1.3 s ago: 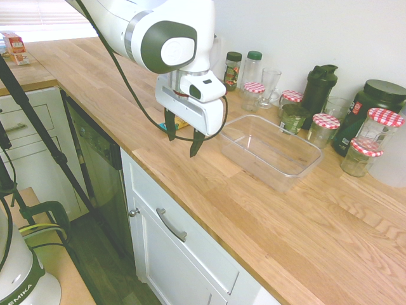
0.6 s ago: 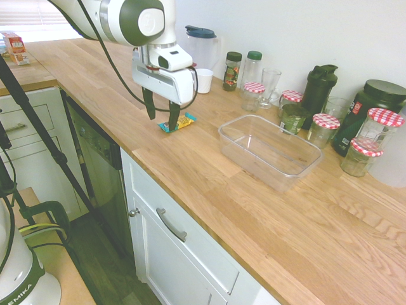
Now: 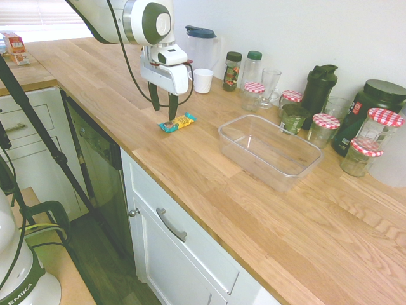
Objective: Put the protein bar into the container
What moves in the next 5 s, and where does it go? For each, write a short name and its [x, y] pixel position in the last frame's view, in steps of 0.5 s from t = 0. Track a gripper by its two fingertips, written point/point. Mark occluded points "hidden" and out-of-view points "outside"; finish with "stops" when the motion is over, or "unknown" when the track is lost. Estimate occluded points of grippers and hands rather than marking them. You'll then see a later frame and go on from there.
teal and yellow protein bar: [177, 123] [177, 123] [177, 123] [177, 123] [177, 123] [178, 123] [179, 120] [185, 104] [204, 96] [229, 107] [239, 120]
gripper: [172, 117]/[158, 108] [177, 121]/[164, 112] [182, 123]/[169, 114] [185, 126]/[172, 117] [186, 127]/[173, 118] [183, 127]/[174, 120] [182, 125]/[177, 121] [185, 105]/[179, 102] [208, 96]/[201, 91] [236, 110]/[228, 104] [251, 124]/[244, 118]

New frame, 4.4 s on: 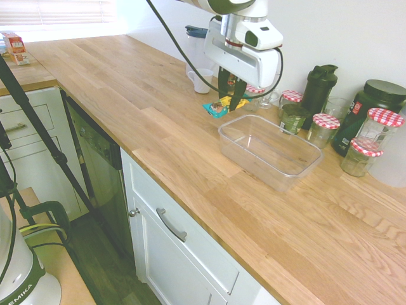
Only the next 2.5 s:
teal and yellow protein bar: [227, 105] [237, 117] [247, 130] [249, 135] [251, 144] [252, 152]
gripper: [231, 107]/[224, 102] [249, 122]/[242, 117] [252, 134]/[245, 128] [253, 139]/[246, 133] [256, 137]/[245, 129] unknown

